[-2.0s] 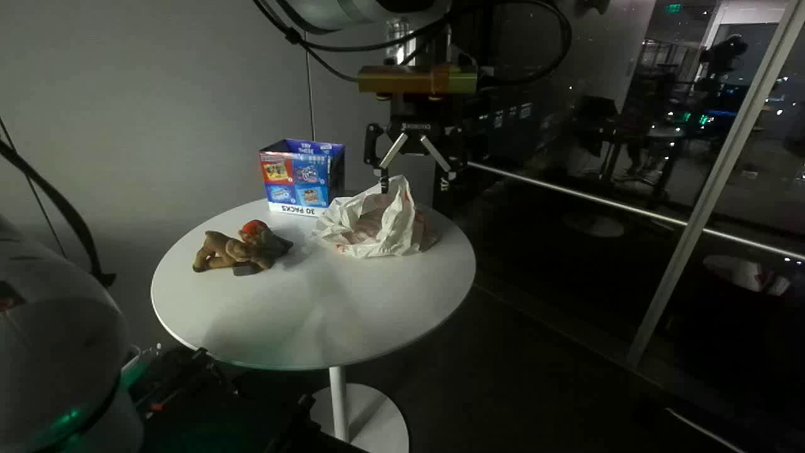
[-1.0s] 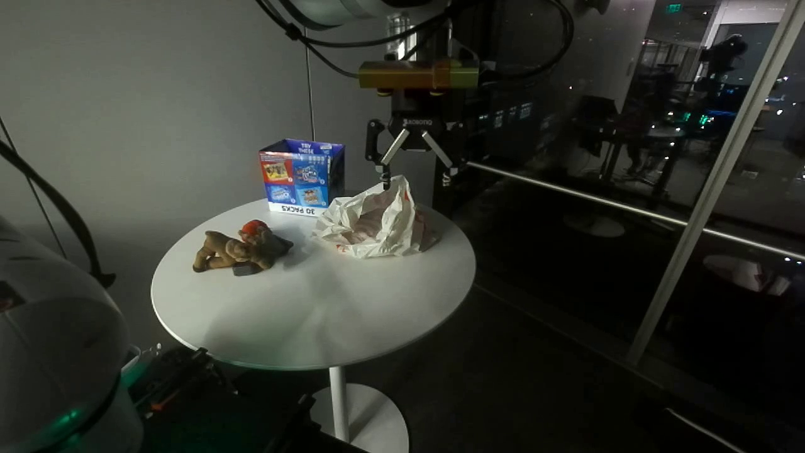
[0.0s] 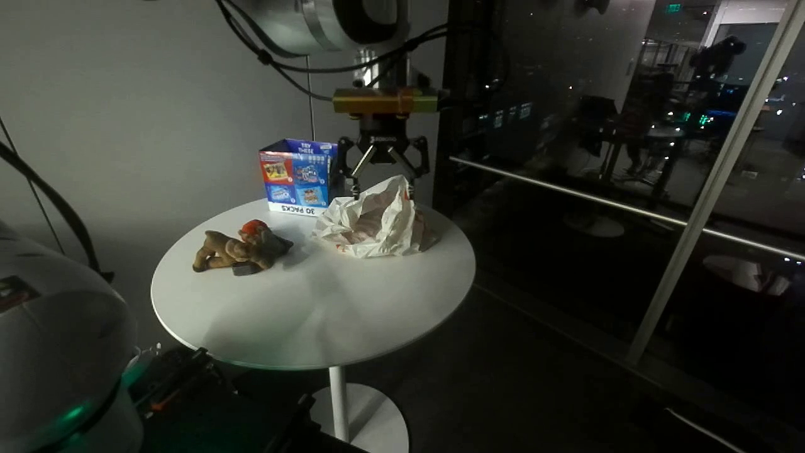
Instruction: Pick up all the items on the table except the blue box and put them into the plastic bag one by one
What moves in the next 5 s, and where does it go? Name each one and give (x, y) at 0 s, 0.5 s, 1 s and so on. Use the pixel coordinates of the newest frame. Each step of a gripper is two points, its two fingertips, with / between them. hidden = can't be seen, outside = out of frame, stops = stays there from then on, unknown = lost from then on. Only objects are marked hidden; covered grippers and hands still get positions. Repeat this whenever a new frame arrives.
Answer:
gripper: (413, 198)/(363, 200) (329, 223)/(288, 227) (295, 227)/(257, 231) (284, 232)/(246, 237) (250, 238)/(211, 236) (224, 247)/(185, 251) (220, 257)/(186, 274) (197, 239)/(166, 261) (217, 226)/(193, 251) (228, 249)/(205, 272) (231, 259)/(220, 270)

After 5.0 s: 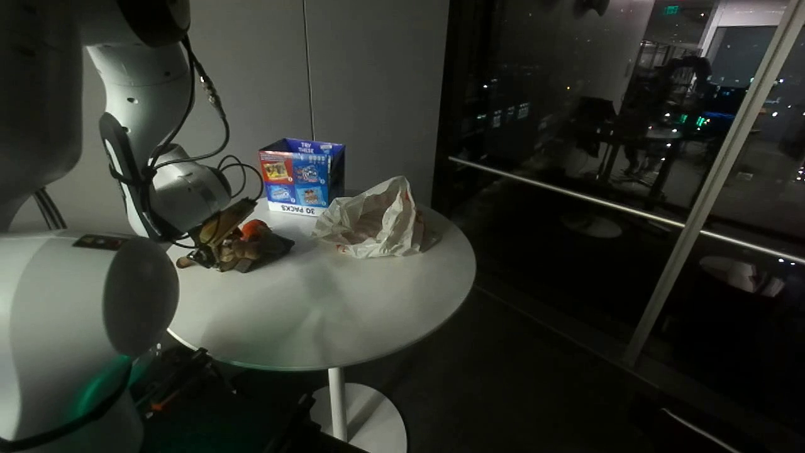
brown plush animal: (220, 254) (218, 244) (228, 225) (267, 205) (311, 206) (340, 211) (353, 212) (364, 218) (367, 219) (371, 217) (374, 216)
gripper: (231, 259)/(220, 270) (221, 265)/(220, 267) (228, 231)/(226, 233) (276, 210)/(274, 212) (326, 216)/(325, 218) (348, 217)/(347, 219) (360, 214)/(359, 216) (370, 224)/(368, 226) (366, 222)/(364, 225) (379, 219)/(377, 221) (381, 209)/(378, 214)

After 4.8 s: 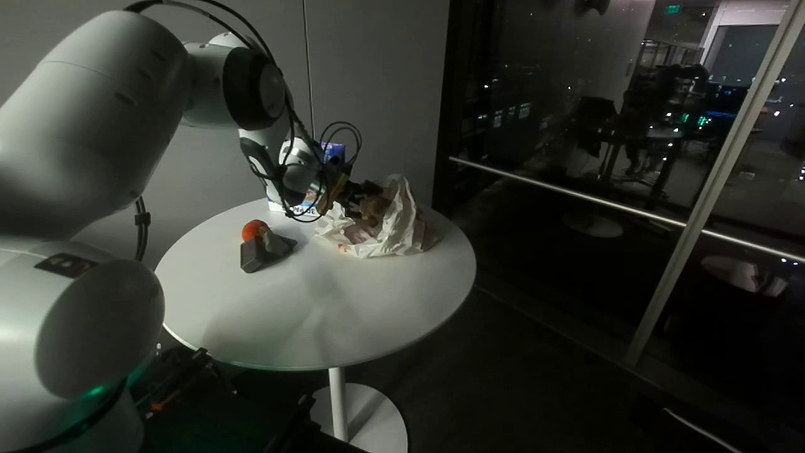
brown plush animal: (375, 210) (374, 225) (372, 233) stops
gripper: (381, 211)/(380, 213) (379, 210)/(370, 222) (367, 207)/(348, 227) (323, 221)/(297, 237) (276, 236)/(242, 247) (245, 246)/(212, 256) (244, 253)/(213, 265) (234, 250)/(204, 262) (249, 237)/(221, 253) (272, 241)/(245, 259) (267, 255)/(241, 269)

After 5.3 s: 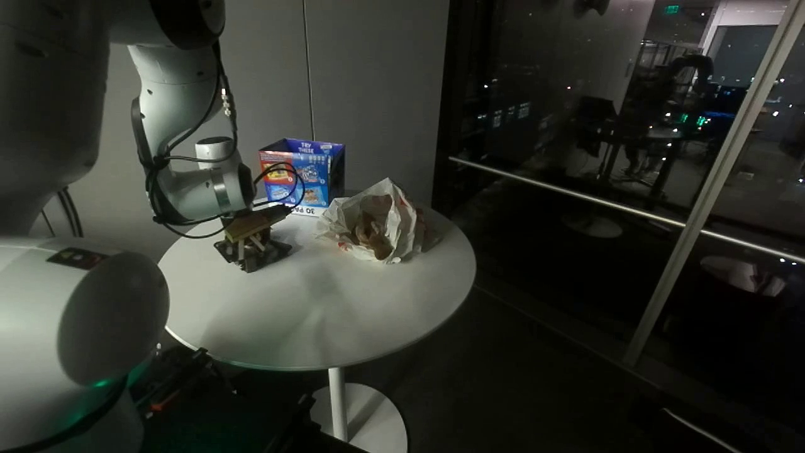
dark grey block: (253, 258) (260, 231) (294, 193) (328, 204) (358, 213) (363, 206) (370, 206) (375, 210) (375, 211) hidden hidden
gripper: (260, 258)/(242, 268) (265, 235)/(256, 241) (304, 196)/(296, 202) (353, 198)/(346, 206) (364, 211)/(359, 220) (372, 201)/(367, 211) (382, 205)/(377, 214) (384, 208)/(379, 216) (383, 197)/(372, 219) (343, 196)/(325, 219) (297, 204)/(274, 224)

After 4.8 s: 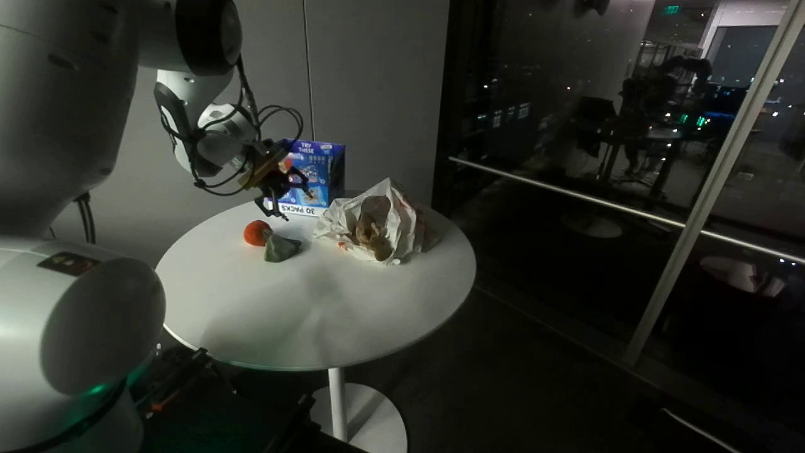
orange plush carrot with green leaves: (269, 240) (269, 240) (267, 242) (264, 238) (267, 231) (311, 205) (361, 199) (343, 231) (350, 228) (359, 222) (370, 219)
gripper: (312, 198)/(290, 219) (279, 219)/(254, 237) (261, 232)/(240, 246) (244, 236)/(237, 241) (258, 225)/(254, 228) (305, 192)/(301, 195) (361, 188)/(357, 192) (343, 223)/(340, 227) (359, 203)/(357, 207) (373, 212)/(371, 217) (375, 205)/(373, 210)

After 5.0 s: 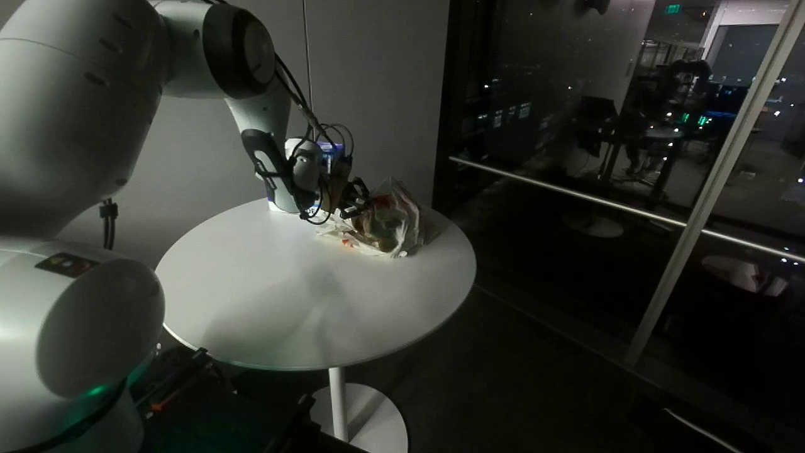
gripper: (375, 205)/(373, 210) (377, 204)/(374, 213) (368, 194)/(360, 217) (352, 185)/(340, 210) (331, 195)/(315, 218) (328, 200)/(313, 224) (332, 203)/(321, 228) (328, 201)/(319, 225) (333, 209)/(324, 233) (336, 216)/(332, 227) (338, 219)/(337, 221)

